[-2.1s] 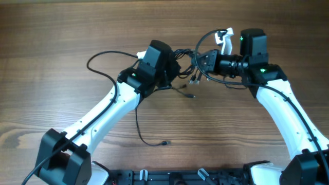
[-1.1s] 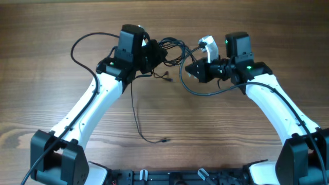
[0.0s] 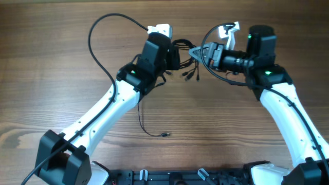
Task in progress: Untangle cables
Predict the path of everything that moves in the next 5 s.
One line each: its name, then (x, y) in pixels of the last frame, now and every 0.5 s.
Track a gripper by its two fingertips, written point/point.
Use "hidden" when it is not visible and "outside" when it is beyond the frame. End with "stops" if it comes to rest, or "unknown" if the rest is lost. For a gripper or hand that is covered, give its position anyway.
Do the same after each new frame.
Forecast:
tangled black cables: (179, 65) (182, 64) (182, 65) (179, 67) (181, 72) (181, 72) (181, 68) (181, 64) (189, 65) (204, 65) (200, 63)
robot's left gripper: (175, 49)/(175, 49) (183, 55)/(184, 55) (186, 57)/(186, 57) (178, 57)/(178, 57) (182, 63)/(182, 63) (182, 63)/(182, 63) (181, 61)/(181, 61) (172, 57)/(172, 57) (179, 62)/(179, 62) (181, 64)/(181, 64) (171, 56)/(171, 55)
robot's right gripper: (189, 53)/(195, 56) (187, 46)/(193, 52) (188, 49)/(188, 50) (206, 56)/(212, 53) (193, 70)/(201, 61) (197, 63)/(197, 63) (228, 63)/(229, 63) (205, 61)/(218, 54) (206, 45)/(223, 44) (262, 57)/(277, 73) (203, 65)/(212, 63)

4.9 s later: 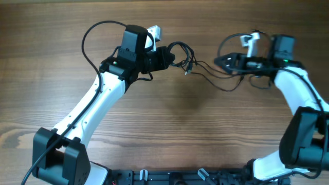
tangled black cables: (200, 63) (202, 63) (202, 70) (202, 76) (201, 76) (200, 71) (198, 73) (194, 69) (191, 62) (192, 63) (195, 67)
robot's left gripper: (174, 57)/(174, 57) (178, 60)/(178, 60) (171, 63)/(185, 58) (179, 78)/(182, 78) (176, 77)/(181, 77) (173, 88)/(175, 88) (167, 64)/(181, 65) (183, 68)/(183, 68) (177, 53)/(177, 53) (185, 59)/(185, 59) (190, 62)/(190, 62)
robot's right gripper: (215, 61)/(225, 61) (180, 61)/(185, 71) (191, 74)/(192, 74) (192, 78)/(193, 78) (192, 81)/(192, 81) (203, 59)/(203, 59) (199, 65)/(199, 65) (198, 66)/(201, 65) (196, 69)/(205, 68) (202, 62)/(211, 60) (199, 62)/(205, 59)

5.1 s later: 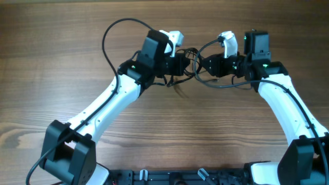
tangled black cables: (195, 68) (184, 49) (184, 44) (192, 46) (198, 52) (166, 45) (177, 49) (198, 57) (217, 61) (222, 63) (220, 64)
robot's left gripper: (189, 61)/(189, 61) (170, 34)/(170, 34) (172, 29)/(172, 29) (177, 28)/(177, 28) (185, 45)/(185, 45) (143, 27)/(143, 27) (189, 45)/(189, 45) (208, 57)/(208, 57) (215, 67)/(215, 67) (201, 62)/(202, 63) (170, 60)/(189, 54)
robot's right gripper: (201, 62)/(209, 60) (197, 55)/(211, 47) (160, 59)/(171, 39) (189, 32)/(189, 32) (216, 49)/(213, 50) (194, 51)/(196, 58) (226, 61)/(235, 70) (215, 70)/(227, 67) (217, 54)/(228, 55) (257, 56)/(268, 64) (218, 76)/(238, 79)

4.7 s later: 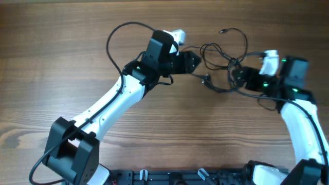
tangled black cables: (222, 63) (218, 64) (212, 61) (209, 61) (206, 62) (195, 58) (187, 51) (183, 50) (188, 51) (190, 52) (188, 53)
robot's left gripper: (192, 60)/(201, 60) (169, 62)/(188, 56) (179, 73)/(191, 74) (199, 70)/(214, 79) (212, 69)/(215, 71) (205, 70)/(205, 70) (174, 41)/(174, 41) (171, 39)/(171, 39) (178, 46)/(178, 46) (180, 55)/(181, 55) (190, 52)/(190, 52)
robot's right gripper: (233, 72)/(248, 75) (217, 67)/(233, 70) (208, 54)/(208, 54) (203, 54)/(203, 54) (203, 54)/(203, 54) (207, 44)/(205, 54) (182, 66)/(187, 68) (171, 63)/(172, 63) (200, 58)/(200, 58) (209, 41)/(209, 41) (188, 54)/(188, 54)

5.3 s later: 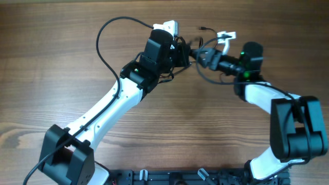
tangled black cables: (186, 53) (186, 48) (185, 33) (189, 35) (186, 41) (186, 46) (193, 50) (199, 54) (195, 56) (187, 59) (184, 63)
robot's left gripper: (189, 48)/(189, 48) (176, 33)/(176, 33) (181, 6)/(181, 6) (190, 11)/(190, 11) (192, 12)/(192, 12) (179, 25)/(179, 25) (161, 62)/(183, 57) (157, 61)/(179, 56) (157, 61)/(179, 56) (146, 64)/(168, 56) (150, 66)/(171, 57)
robot's right gripper: (189, 53)/(195, 54) (206, 62)/(211, 63) (196, 57)/(205, 44) (177, 38)/(201, 28) (179, 48)/(180, 48) (225, 66)/(226, 66) (231, 67)/(250, 75) (230, 51)/(243, 58) (237, 52)/(247, 57) (169, 87)/(182, 87) (200, 62)/(215, 65)

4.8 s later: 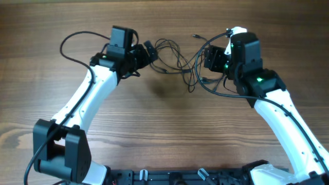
tangled black cables: (184, 63) (186, 63) (189, 65) (215, 62) (207, 69) (200, 74) (195, 74) (193, 72) (193, 72) (192, 72) (189, 73)
robot's left gripper: (137, 64)/(156, 52) (156, 65)/(177, 57) (185, 72)/(191, 72) (182, 71)/(191, 71) (143, 66)/(153, 58) (158, 66)/(176, 60) (146, 68)/(165, 59) (148, 70)/(168, 60) (153, 70)/(173, 61) stops
robot's right gripper: (205, 52)/(222, 55) (201, 74)/(201, 74) (209, 76)/(209, 76) (314, 27)/(314, 27) outside (240, 53)/(242, 54) (205, 68)/(227, 64) (213, 66)/(235, 66) (208, 57)/(229, 52) (206, 73)/(220, 93) (197, 96)/(200, 106)

